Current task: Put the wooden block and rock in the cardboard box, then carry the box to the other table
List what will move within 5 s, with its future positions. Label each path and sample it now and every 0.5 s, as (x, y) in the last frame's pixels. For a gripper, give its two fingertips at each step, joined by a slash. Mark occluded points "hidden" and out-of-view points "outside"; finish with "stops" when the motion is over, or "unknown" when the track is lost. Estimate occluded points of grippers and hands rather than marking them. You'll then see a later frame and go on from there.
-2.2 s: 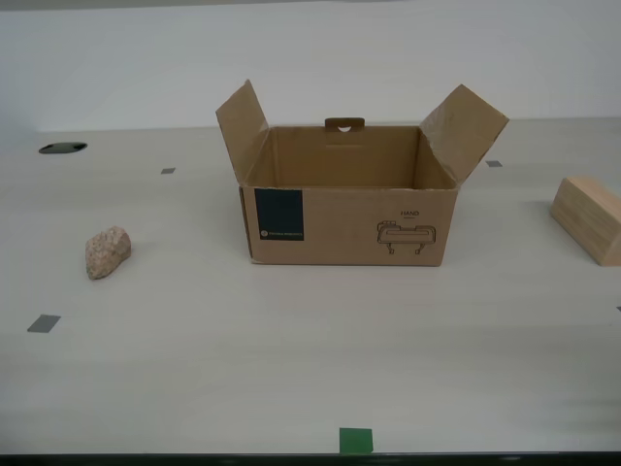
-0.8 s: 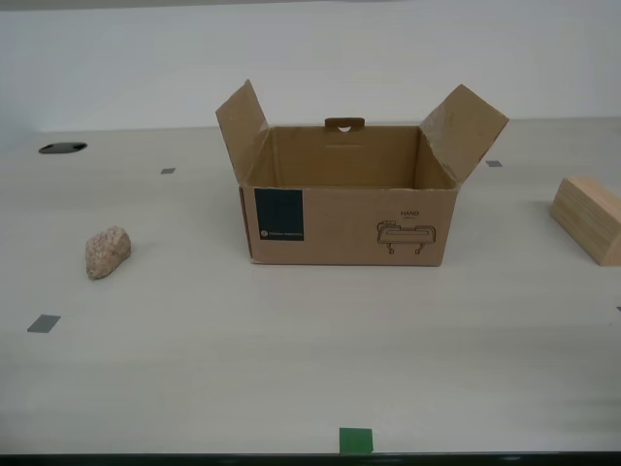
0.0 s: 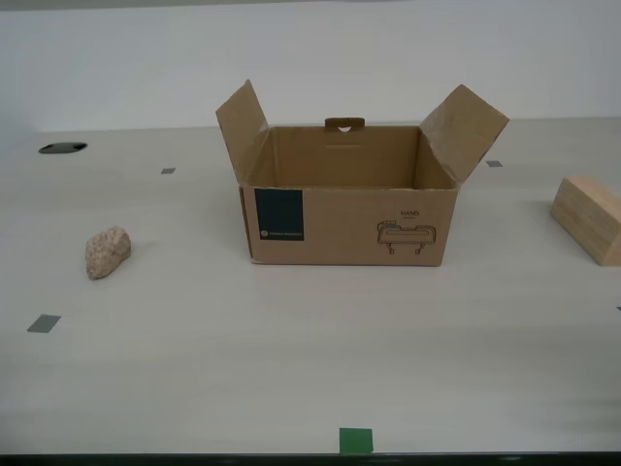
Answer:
left gripper: outside outside outside (0, 153)/(53, 141) (0, 152)/(56, 139) (1, 159)/(64, 146) (12, 189)/(79, 176) (23, 205)/(87, 196) (32, 207)/(93, 201) (40, 204)/(100, 200) (42, 203)/(101, 199)
right gripper: outside outside outside outside outside outside (611, 95)/(619, 95) (589, 128)/(619, 127) (574, 151)/(619, 149) (574, 156)/(619, 154) (569, 164)/(619, 162)

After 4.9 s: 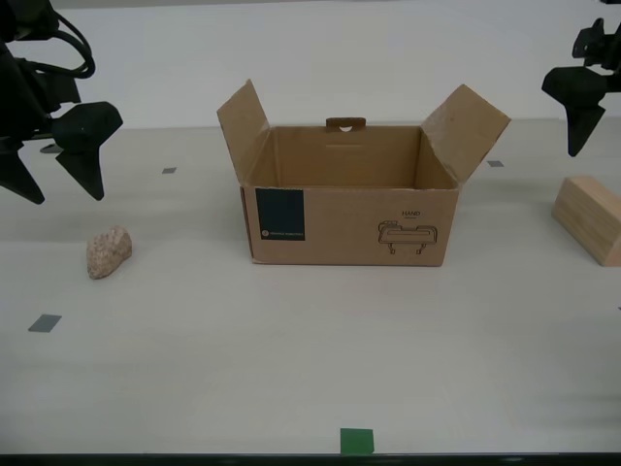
left gripper: (42, 203)/(101, 199) (43, 203)/(102, 200) (61, 219)/(116, 217) (78, 235)/(129, 235) (79, 243)/(131, 244) (81, 251)/(133, 252) (83, 257)/(137, 257) (85, 261)/(141, 261) (87, 264)/(144, 263) (89, 256)/(147, 255) (89, 257)/(147, 255)
right gripper: (572, 156)/(619, 154) (559, 192)/(619, 189) (555, 208)/(616, 204) (551, 223)/(611, 218) stops

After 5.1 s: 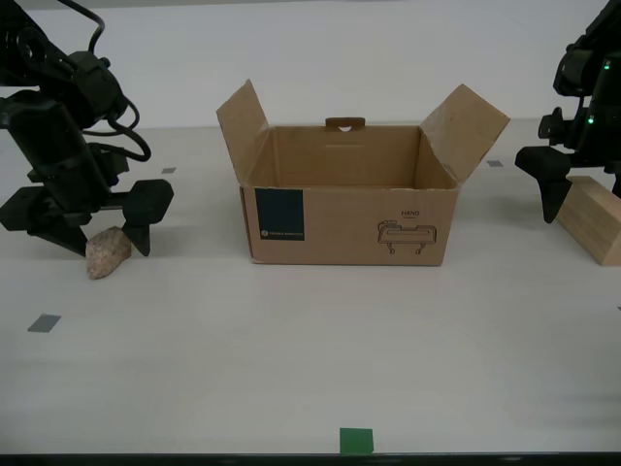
speckled pinkish rock: (108, 252) (108, 252) (108, 253) (112, 255) (112, 255) (109, 255) (101, 206) (100, 174) (105, 135) (111, 54) (144, 3)
light wooden block: (593, 220) (593, 220) (593, 220) (588, 222) (588, 222) (588, 222) (595, 194) (606, 148) (615, 109) (613, 75) (602, 43)
left gripper: (89, 257)/(146, 255) (89, 258)/(146, 256) (94, 256)/(137, 258) (101, 254)/(130, 258) (101, 254)/(130, 258) (98, 255)/(128, 259) (90, 208)/(123, 210) (87, 176)/(122, 180) (92, 136)/(128, 140) (96, 57)/(134, 60) outside
right gripper: (548, 222)/(609, 218) (548, 222)/(609, 218) (555, 222)/(604, 217) (563, 221)/(600, 215) (563, 221)/(600, 215) (563, 221)/(600, 215) (569, 195)/(606, 188) (582, 145)/(619, 140) (595, 108)/(619, 103) (594, 75)/(619, 70) (585, 44)/(619, 39)

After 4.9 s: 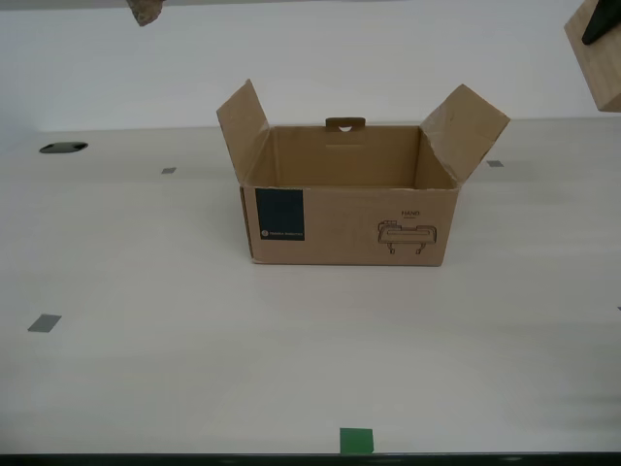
speckled pinkish rock: (144, 3) hidden hidden hidden hidden (297, 0) (312, 11) (318, 36) (315, 62) (310, 87) (310, 86)
light wooden block: (606, 49) (584, 19) hidden hidden hidden (447, 2) (432, 11) (425, 44) (413, 70) (401, 93) (399, 96)
left gripper: outside outside outside outside outside outside (328, 7)/(337, 16) (328, 30)/(337, 39) (325, 56)/(333, 65) (321, 81)/(328, 90) (321, 79)/(328, 89)
right gripper: (585, 44)/(619, 39) outside outside outside outside outside outside (401, 34)/(406, 47) (391, 56)/(397, 66) (378, 82)/(386, 89) (377, 84)/(385, 92)

